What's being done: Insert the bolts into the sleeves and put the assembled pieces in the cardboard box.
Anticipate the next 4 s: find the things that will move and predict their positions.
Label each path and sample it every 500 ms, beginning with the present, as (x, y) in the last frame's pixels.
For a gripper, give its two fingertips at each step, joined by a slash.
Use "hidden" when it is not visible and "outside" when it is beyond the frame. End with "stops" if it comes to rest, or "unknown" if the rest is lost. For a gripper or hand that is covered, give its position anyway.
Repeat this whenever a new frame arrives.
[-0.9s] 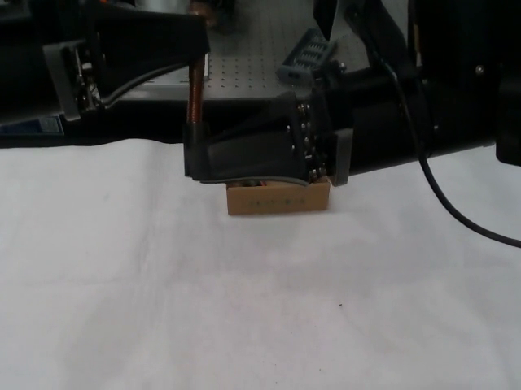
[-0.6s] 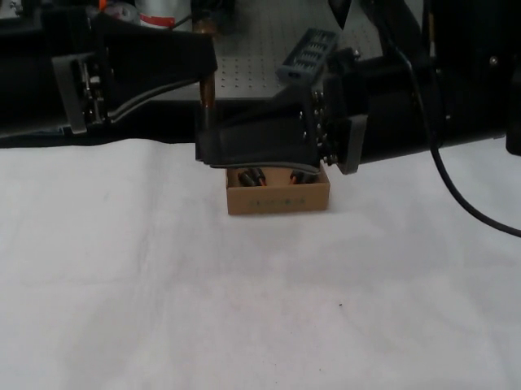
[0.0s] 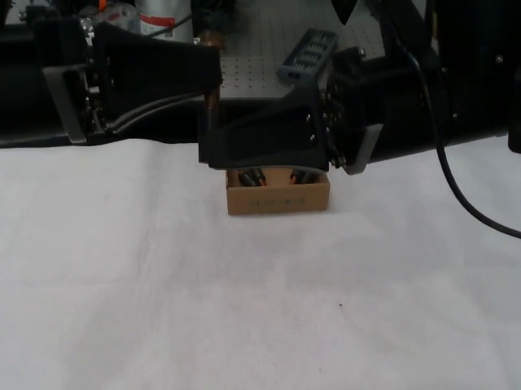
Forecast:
copper bolt: (212, 94) (215, 129) (236, 144) (263, 139) (270, 154) (277, 169) (278, 175) (275, 176) (274, 176)
black sleeve: (212, 135) (214, 142) (235, 130) (264, 128) (271, 146) (278, 165) (279, 172) (275, 172) (273, 171)
robot's left gripper: (203, 59)/(205, 56) (210, 99)/(212, 97) (192, 107)/(198, 88) (24, 134)/(50, 123) outside outside outside outside (3, 382)/(38, 385)
robot's right gripper: (216, 140)/(218, 142) (217, 146)/(219, 148) (227, 137)/(229, 139) (261, 126)/(265, 129) (273, 136)/(278, 138) (281, 153)/(287, 156) (279, 148)/(295, 153) (341, 82)/(362, 83) (452, 178)/(478, 175)

